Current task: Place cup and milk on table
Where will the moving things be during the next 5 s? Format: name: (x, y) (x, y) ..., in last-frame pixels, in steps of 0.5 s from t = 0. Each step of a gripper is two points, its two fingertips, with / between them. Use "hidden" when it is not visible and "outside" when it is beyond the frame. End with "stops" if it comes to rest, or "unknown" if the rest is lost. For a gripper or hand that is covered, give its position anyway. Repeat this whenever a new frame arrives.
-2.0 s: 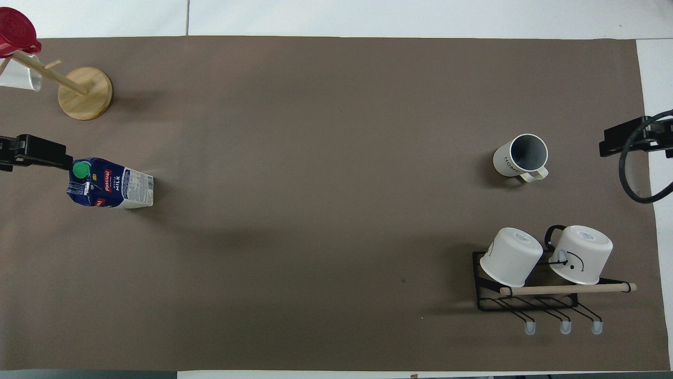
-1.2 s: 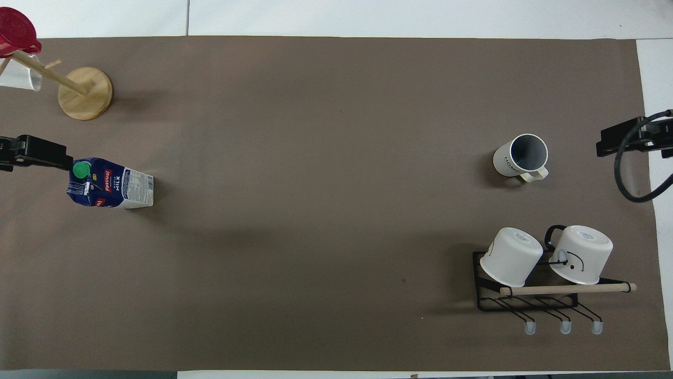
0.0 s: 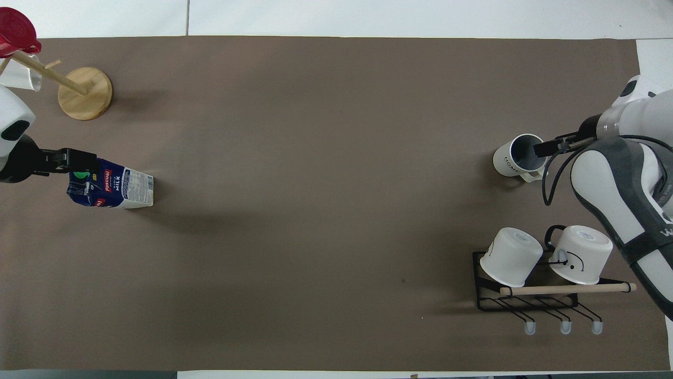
white mug with dark interior: (520, 157) (520, 157) (520, 157) (517, 156) (522, 132) (417, 140) (373, 164) (356, 179) stops
blue milk carton: (110, 184) (110, 184) (110, 184) (110, 184) (108, 179) (84, 174) (68, 175) (65, 177) (65, 174) (66, 174) (124, 168)
robot's left gripper: (94, 166)/(45, 169) (102, 176)/(58, 181) (106, 170)/(62, 178) (102, 170)/(74, 177) (96, 168)/(78, 173) (68, 160)/(47, 164) (45, 161)/(22, 164) (48, 164)/(25, 167) (49, 159)/(26, 161) (51, 159)/(28, 162) (89, 154)/(66, 155)
robot's right gripper: (575, 137)/(537, 148) (558, 143)/(529, 151) (540, 143)/(527, 147) (534, 147)/(530, 149) (542, 123)/(540, 123) (429, 131)/(428, 132) (383, 164)/(381, 164) (374, 176)/(372, 176) (374, 174)/(373, 175) (401, 162)/(370, 167) (515, 139)/(462, 140)

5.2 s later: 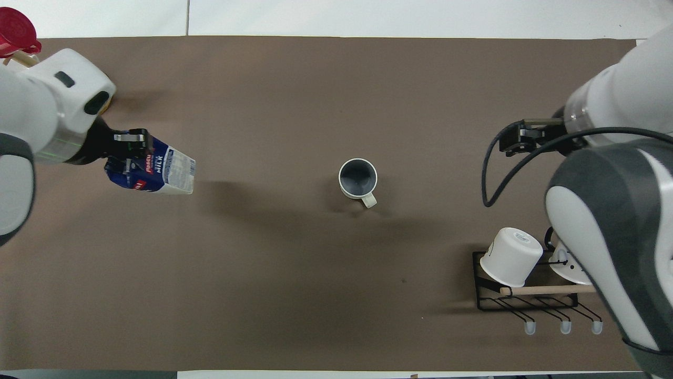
blue milk carton: (150, 165) (238, 169) (273, 171) (301, 173) (310, 177) stops
robot's left gripper: (140, 150)/(117, 152) (241, 155)/(219, 157) (292, 157)/(273, 161) (307, 160)/(288, 163) (316, 168)/(297, 172) (317, 169)/(298, 172) (327, 163)/(282, 172) (245, 168)/(190, 178) (114, 154)/(58, 159) (42, 154)/outside (44, 160)/outside
robot's right gripper: (565, 152)/(509, 149) (654, 160)/(592, 155) (653, 154)/(589, 152) (671, 151)/(608, 156) (667, 153)/(604, 158) (662, 153)/(599, 158) stops

